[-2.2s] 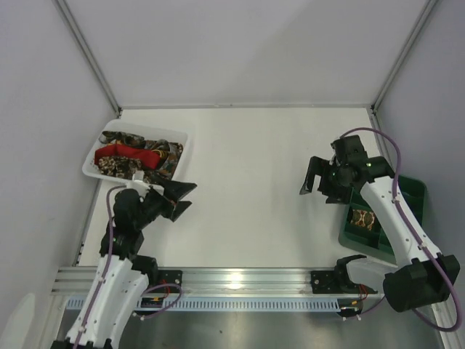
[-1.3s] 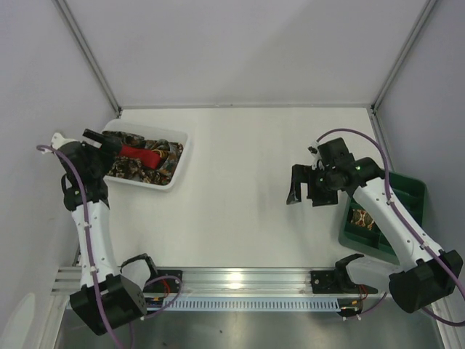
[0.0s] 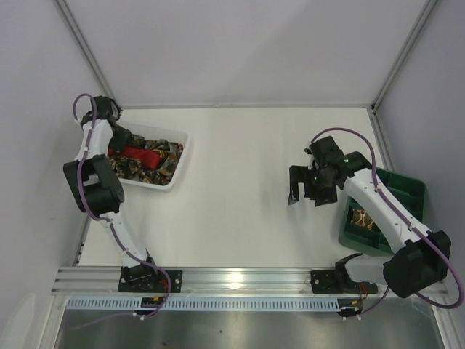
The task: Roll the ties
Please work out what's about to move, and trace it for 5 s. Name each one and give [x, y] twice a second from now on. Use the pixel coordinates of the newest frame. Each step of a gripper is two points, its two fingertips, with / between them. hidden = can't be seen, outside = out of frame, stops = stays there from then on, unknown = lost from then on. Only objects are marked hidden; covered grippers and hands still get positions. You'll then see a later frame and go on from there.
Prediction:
red tie: [129, 153] [130, 149] [125, 136] [125, 121] [175, 117] [249, 145] [248, 181] stops
robot's left gripper: [124, 150]/[128, 143] [120, 135]/[120, 135] [116, 107]/[116, 107] [108, 81]/[108, 81] [183, 72]/[183, 72] [256, 105]/[256, 105] [209, 174]/[227, 166] [203, 180]/[221, 177] [198, 178]/[218, 176] stops
robot's right gripper: [290, 203]/[315, 204] [292, 202]/[318, 204] [292, 202]/[317, 205] [289, 201]/[314, 203] [287, 190]/[309, 198] [288, 183]/[306, 197] [279, 194]/[297, 208] [268, 175]/[281, 187] [259, 173]/[273, 182] [260, 174]/[271, 180] [260, 174]/[269, 181]

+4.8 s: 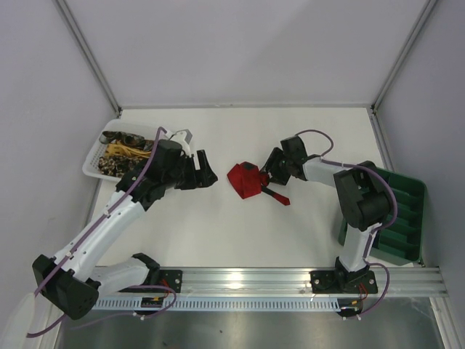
red tie: [248, 182] [248, 182] [251, 184] [231, 226] [238, 246] [253, 239] [256, 233] [261, 230] [273, 226] [275, 222] [270, 223]
robot's left gripper: [197, 180]/[216, 178] [197, 181]/[216, 179] [191, 180]/[212, 178] [185, 176]/[205, 175] [197, 186]/[214, 189] [206, 195]/[223, 196] [233, 210]/[255, 220] [244, 226]/[259, 238] [268, 245]/[268, 245] [238, 234]/[248, 233] [238, 220]/[244, 221]
robot's right gripper: [260, 174]/[270, 181] [263, 177]/[268, 180] [264, 170]/[264, 170] [260, 193]/[260, 193] [262, 211]/[262, 211] [297, 184]/[297, 184] [298, 186]/[298, 186] [300, 182]/[300, 182] [312, 181]/[312, 181] [307, 174]/[317, 172] [292, 182]/[306, 182]

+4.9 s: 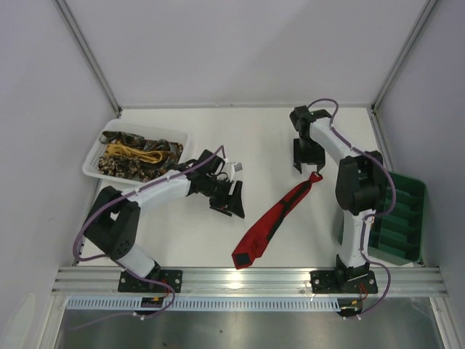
red tie: [270, 223] [270, 223] [269, 225] [266, 227] [265, 228] [265, 227] [264, 228] [259, 229] [259, 229] [263, 234] [263, 235]
robot's left gripper: [233, 215]/[244, 217] [244, 242]/[247, 243] [241, 261]/[245, 262] [239, 261]/[243, 262] [238, 261]/[243, 263] [236, 262]/[240, 263] [234, 261]/[240, 263] [229, 241]/[243, 249] [242, 223]/[256, 235] [250, 236]/[250, 236] [253, 235]/[253, 235]
robot's right gripper: [303, 172]/[317, 172] [271, 218]/[283, 219] [267, 224]/[276, 226] [271, 227]/[277, 228] [277, 229]/[277, 229] [272, 216]/[272, 216] [265, 219]/[265, 219] [265, 227]/[265, 227] [262, 222]/[262, 222] [263, 222]/[263, 222] [264, 216]/[270, 218]

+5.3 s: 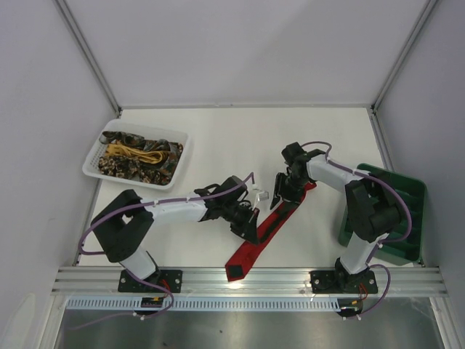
red tie: [263, 236] [262, 236] [261, 235] [260, 235] [257, 238] [250, 240] [246, 239] [246, 239] [246, 239] [246, 239] [242, 240]
robot's left gripper: [258, 243]/[258, 243] [251, 246]/[252, 247] [240, 235]/[250, 239] [262, 232]/[263, 233] [253, 246]/[253, 246] [241, 251]/[242, 251] [272, 218]/[272, 218] [285, 208]/[285, 208] [285, 209]/[285, 209] [283, 210]/[283, 210] [281, 208]/[281, 208]
robot's right gripper: [271, 208]/[281, 212] [277, 207]/[286, 210] [281, 205]/[290, 208] [294, 192]/[301, 194] [296, 193]/[302, 195] [289, 197]/[299, 201] [294, 191]/[310, 199] [297, 193]/[310, 201] [296, 196]/[308, 203] [297, 196]/[301, 198] [286, 198]/[289, 198]

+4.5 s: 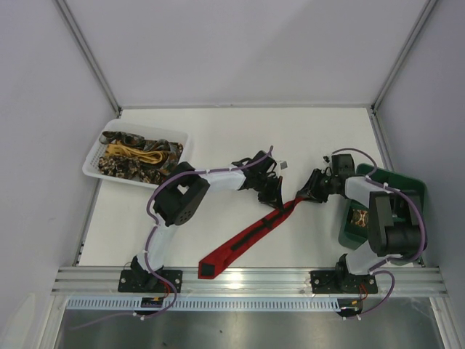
red tie: [246, 239] [241, 240] [236, 241] [231, 242] [228, 244] stops
robot's left gripper: [283, 210]/[283, 210] [281, 208]/[281, 208] [274, 205]/[278, 205] [260, 205]/[260, 205] [249, 220]/[249, 220] [248, 222]/[248, 222] [248, 222]/[248, 222] [240, 217]/[241, 217] [242, 218]/[244, 218] [243, 220]/[244, 221] [243, 222]/[244, 222]
robot's right gripper: [297, 195]/[301, 198] [285, 199]/[289, 199] [284, 202]/[287, 202] [279, 206]/[283, 205] [270, 206]/[274, 205] [260, 212]/[266, 211] [246, 217]/[257, 214] [250, 212]/[261, 212] [265, 216]/[274, 219] [260, 219]/[267, 223] [260, 222]/[263, 224]

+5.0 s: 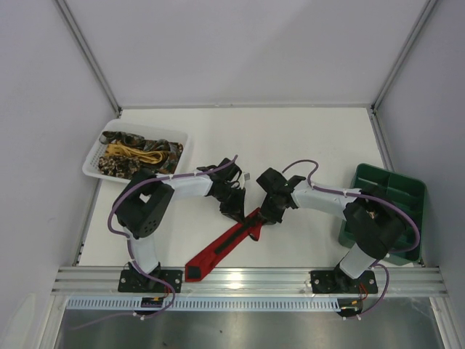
robot's left gripper: [243, 222]/[244, 222] [244, 223]/[245, 223] [243, 222]/[245, 222] [251, 215]/[253, 215] [253, 216]/[254, 216] [254, 217]/[254, 217] [255, 217]/[256, 217] [256, 216]/[256, 216] [256, 216]/[256, 216] [254, 218]/[255, 218] [252, 219]/[252, 219]
robot's right gripper: [260, 222]/[262, 223] [259, 207]/[259, 207] [261, 212]/[261, 212] [261, 211]/[261, 211] [261, 210]/[262, 210] [257, 202]/[269, 208] [263, 199]/[275, 203] [264, 202]/[271, 205] [267, 205]/[270, 207] [262, 205]/[263, 205] [252, 218]/[252, 218]

